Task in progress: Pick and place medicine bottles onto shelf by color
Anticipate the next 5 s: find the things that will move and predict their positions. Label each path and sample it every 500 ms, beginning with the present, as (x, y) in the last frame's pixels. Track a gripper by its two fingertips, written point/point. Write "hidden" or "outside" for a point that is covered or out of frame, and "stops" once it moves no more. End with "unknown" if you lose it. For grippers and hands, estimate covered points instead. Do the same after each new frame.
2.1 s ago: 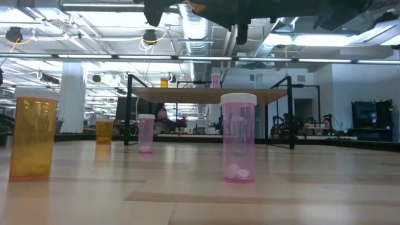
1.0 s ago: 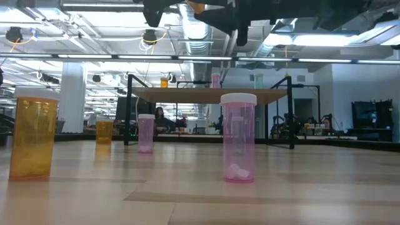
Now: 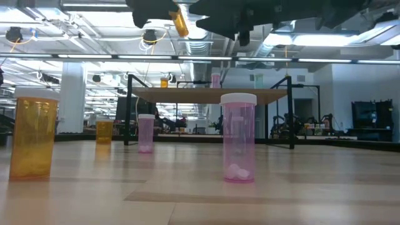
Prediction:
slim orange pill bottle: (179, 22) (168, 42) (159, 59) (160, 79) stops
robot's left gripper: (176, 18)/(177, 12) (164, 46)/(166, 43) (158, 54)/(161, 52) (159, 76)/(163, 75) (159, 77)/(162, 76) (157, 79)/(161, 78) (155, 72)/(160, 70) (144, 62)/(150, 59) (127, 57)/(132, 53) (106, 73)/(113, 72) (93, 92)/(104, 93)

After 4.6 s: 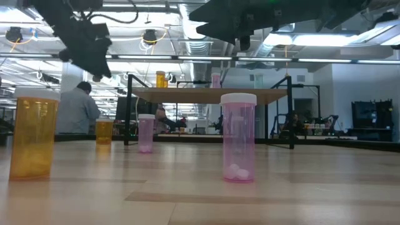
wide orange pill bottle: (104, 131) (104, 131) (104, 131) (104, 131) (104, 131) (104, 131) (104, 129) (104, 122) (105, 109) (111, 80) (121, 57)
robot's left gripper: (102, 79)/(110, 79) (91, 94)/(104, 95) (98, 111)/(110, 112) (98, 117)/(110, 119) (101, 119)/(113, 120) (100, 125)/(111, 125) (102, 125)/(110, 125) (102, 124)/(109, 124) (103, 103)/(111, 103) (104, 74)/(112, 72) (119, 52)/(126, 48)

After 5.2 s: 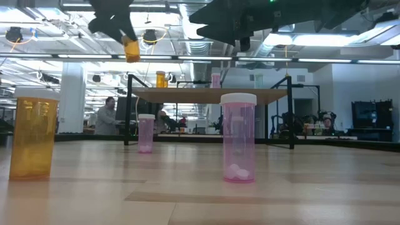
wide orange pill bottle: (131, 49) (154, 40) (168, 53) (173, 62) (173, 67) (176, 74) stops
robot's left gripper: (128, 46)/(135, 42) (151, 38)/(157, 32) (166, 54)/(171, 50) (170, 59)/(175, 55) (172, 64)/(178, 61) (174, 69)/(179, 66) (174, 72)/(180, 69) (173, 71)/(180, 68) (171, 33)/(173, 23) (144, 8)/outside (131, 0)/outside
robot's right gripper: (190, 20)/(197, 33) (197, 22)/(205, 32) (218, 11)/(225, 20) (228, 10)/(234, 21) (234, 2)/(239, 15) stops

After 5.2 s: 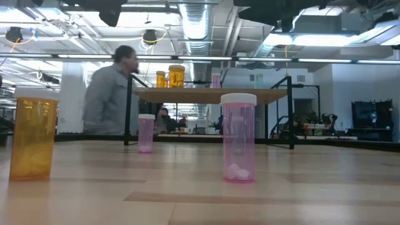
pink pill bottle: (146, 134) (146, 134) (146, 134) (146, 134) (146, 134) (146, 134) (146, 134) (146, 134) (153, 107) (172, 49) (168, 41)
robot's left gripper: (127, 0)/outside (127, 5)/(127, 5) (117, 41)/(115, 38) (115, 75)/(109, 61) (135, 100)/(128, 95) (150, 123)/(143, 122) (148, 125)/(144, 126) (147, 125)/(145, 126) (155, 100)/(152, 99) (175, 36)/(173, 33) (166, 37)/(165, 35)

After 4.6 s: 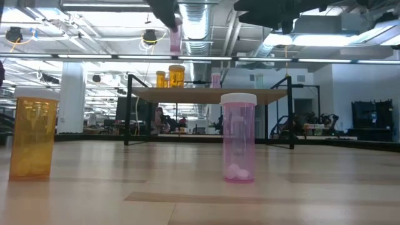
pink pill bottle: (176, 36) (167, 43) (161, 49) (157, 55) (154, 62) (149, 74) (150, 77) stops
robot's left gripper: (175, 31)/(173, 28) (165, 40)/(165, 37) (160, 49)/(160, 46) (156, 45)/(155, 42) (152, 59)/(152, 56) (148, 72)/(148, 70) (149, 74)/(150, 72) (148, 74)/(149, 70) (144, 43)/(144, 37) (134, 17)/(130, 5) (129, 15)/(121, 0)
robot's right gripper: (234, 8)/(239, 20) (234, 8)/(239, 20) (235, 7)/(240, 19) (236, 5)/(241, 17) (234, 3)/(239, 16) (235, 4)/(240, 16) (234, 4)/(239, 17) (234, 4)/(239, 17) (234, 5)/(239, 18) (235, 7)/(240, 20) (243, 37)/(246, 49)

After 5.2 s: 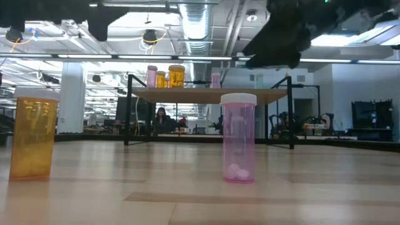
green pill bottle: (238, 135) (238, 135) (238, 135) (238, 135) (238, 135) (226, 98) (235, 62) (243, 60) (250, 64) (259, 76) (257, 82)
robot's left gripper: (129, 8)/outside outside stops
robot's right gripper: (244, 55)/(247, 67) (234, 102)/(239, 108) (231, 115)/(238, 119) (234, 122)/(239, 125) (234, 122)/(238, 124) (222, 87)/(225, 92) (236, 45)/(240, 51) (241, 47)/(246, 52) (247, 56)/(252, 59) (256, 66)/(260, 69) (249, 81)/(254, 83)

